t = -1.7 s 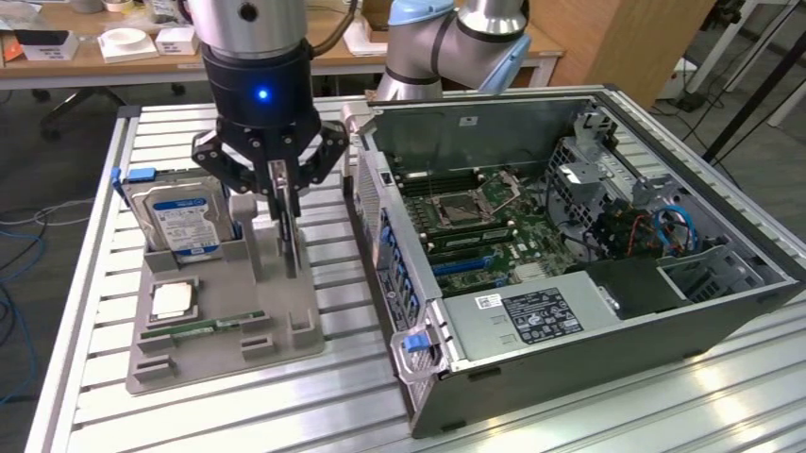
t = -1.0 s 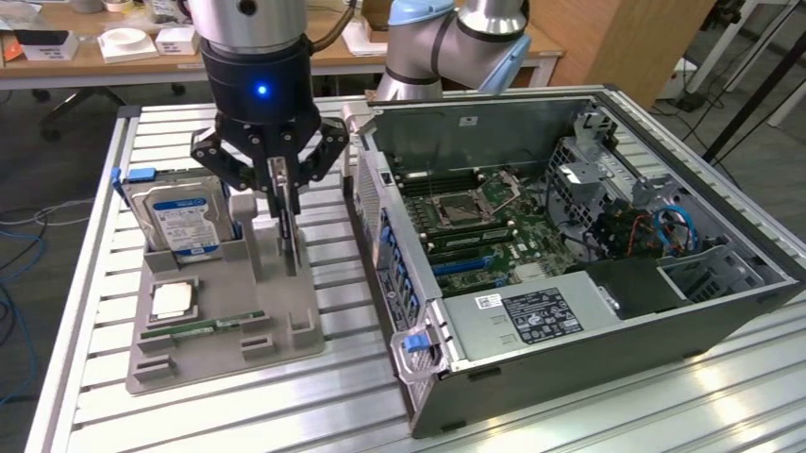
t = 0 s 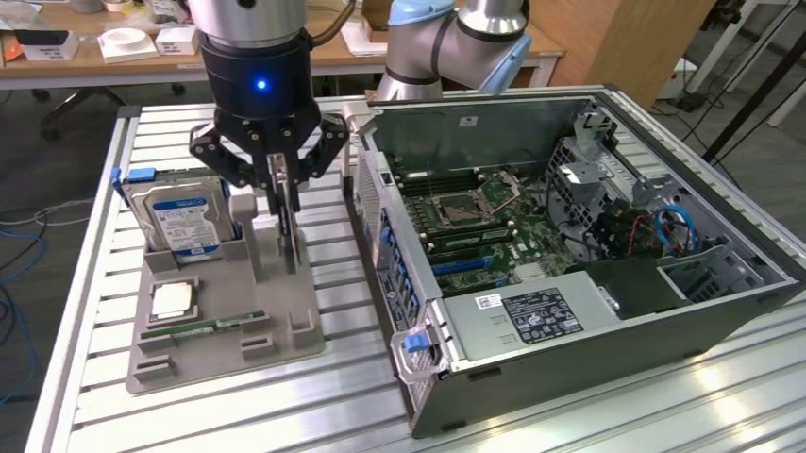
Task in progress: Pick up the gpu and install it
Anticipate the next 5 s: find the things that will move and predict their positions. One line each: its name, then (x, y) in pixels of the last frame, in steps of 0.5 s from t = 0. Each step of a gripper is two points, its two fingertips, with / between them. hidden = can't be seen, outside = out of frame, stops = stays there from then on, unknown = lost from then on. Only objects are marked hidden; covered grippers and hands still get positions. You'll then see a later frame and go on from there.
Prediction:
black graphics card: (285, 226) (285, 225) (285, 223) (285, 221) (284, 218) (283, 215) (283, 212) (283, 210) (282, 207) stops
gripper: (293, 209)/(277, 211) (293, 207)/(277, 209) (293, 206)/(276, 208) (292, 204)/(276, 206) (292, 201)/(276, 203) (292, 198)/(275, 200) (291, 195)/(275, 197) (291, 192)/(274, 194) stops

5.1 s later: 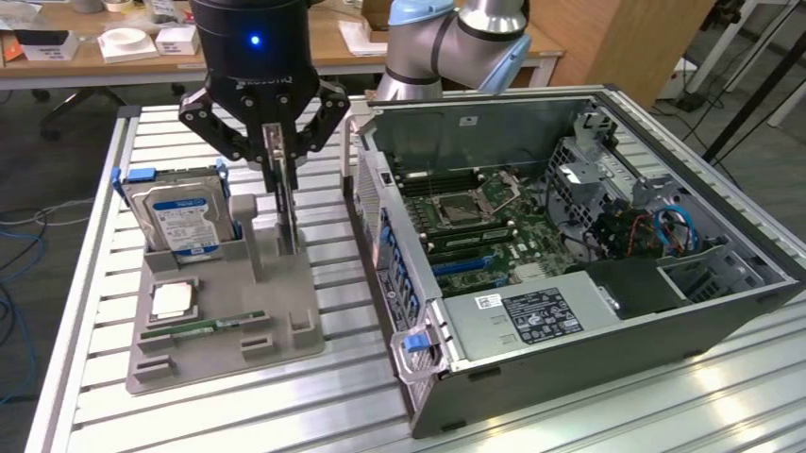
black graphics card: (282, 203) (282, 201) (282, 199) (282, 198) (281, 196) (281, 194) (281, 193) (281, 190) (280, 187) stops
gripper: (290, 186)/(274, 188) (290, 185)/(273, 187) (290, 184)/(273, 186) (290, 182)/(273, 184) (290, 181)/(273, 183) (290, 179)/(272, 181) (289, 178)/(272, 179) (289, 176)/(272, 178) (289, 174)/(272, 176) (289, 171)/(271, 173) (288, 167)/(271, 169)

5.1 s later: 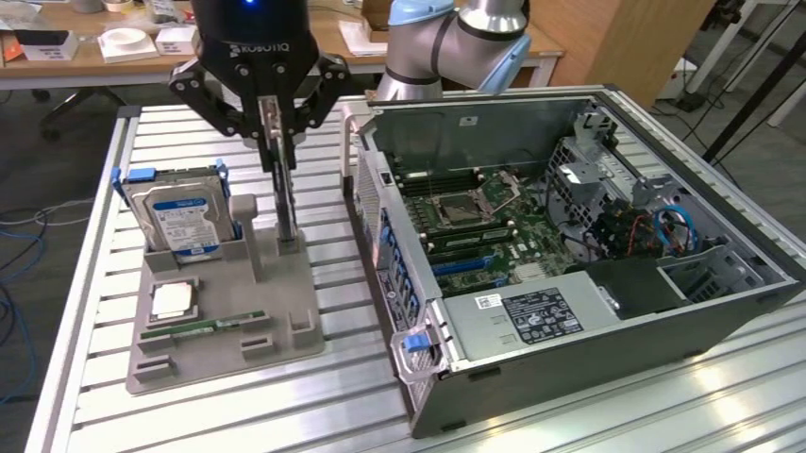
black graphics card: (280, 181) (279, 177) (278, 173) (277, 169) (277, 166) (277, 163) (277, 160) (277, 158) (277, 156) stops
gripper: (288, 167)/(271, 168) (288, 162)/(270, 164) (287, 158)/(269, 160) (287, 154)/(269, 156) (287, 152)/(268, 153) (286, 150)/(268, 151) (286, 148)/(268, 149) (286, 145)/(267, 147) (286, 143)/(267, 145) stops

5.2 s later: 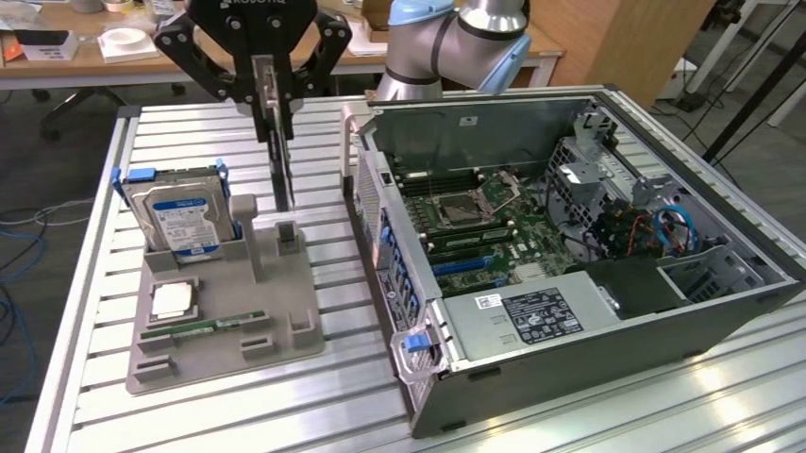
black graphics card: (276, 150) (276, 148) (276, 146) (276, 145) (275, 143) (275, 142) (275, 140) (275, 138) (277, 138) (284, 138) (293, 137)
gripper: (285, 137)/(266, 139) (285, 135)/(266, 137) (285, 133)/(266, 135) (284, 132)/(265, 134) (284, 131)/(265, 133) (284, 130)/(265, 132) (284, 129)/(265, 131) (284, 127)/(265, 129) (284, 127)/(265, 129) (291, 126)/(272, 128) (300, 126)/(281, 127)

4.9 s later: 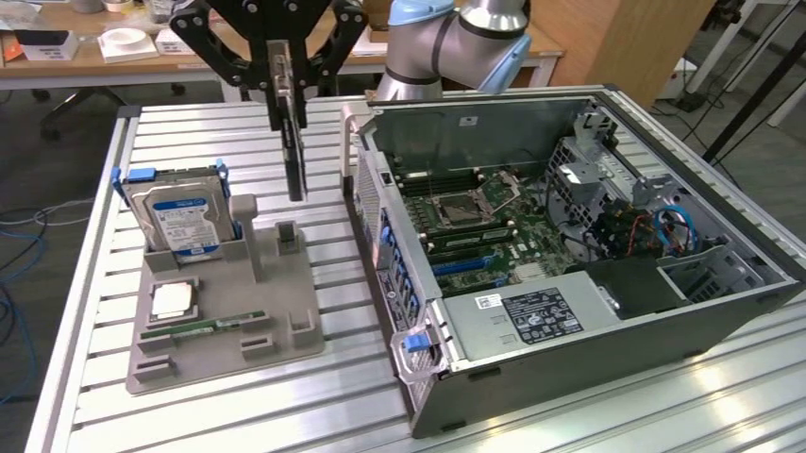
black graphics card: (291, 137) (300, 136) (311, 136) (320, 135) (329, 135) (338, 133) (346, 133) (355, 133) (362, 133) (370, 132) (378, 132)
gripper: (298, 126)/(279, 128) (307, 125)/(288, 127) (317, 124)/(298, 126) (326, 124)/(308, 125) (334, 123)/(316, 125) (342, 123)/(324, 124) (350, 122)/(333, 123) (358, 121)/(341, 123) (366, 121)/(349, 122) (374, 120)/(356, 121) (381, 120)/(364, 121)

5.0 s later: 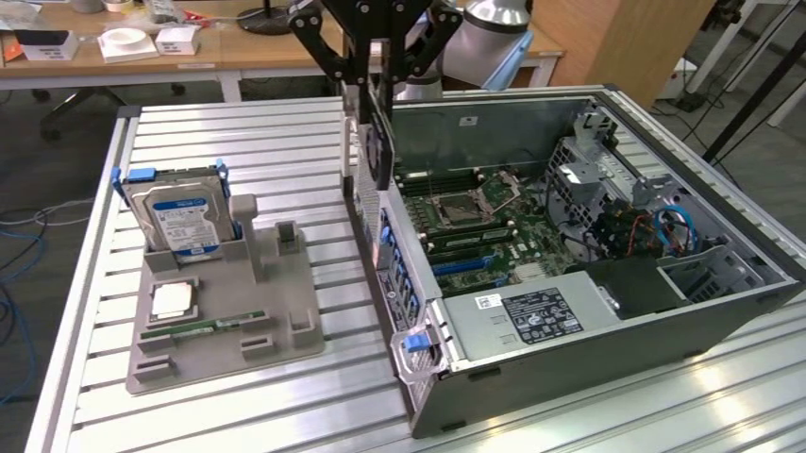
black graphics card: (378, 132) (385, 132) (392, 132) (398, 132) (404, 131) (411, 131) (418, 130) (426, 130) (433, 130) (439, 129) (445, 129)
gripper: (381, 120)/(364, 121) (388, 119)/(371, 120) (394, 119)/(377, 120) (401, 118)/(384, 119) (407, 118)/(390, 119) (413, 117)/(397, 118) (421, 117)/(404, 118) (428, 116)/(412, 117) (435, 115)/(419, 117) (442, 115)/(426, 116) (448, 114)/(433, 116)

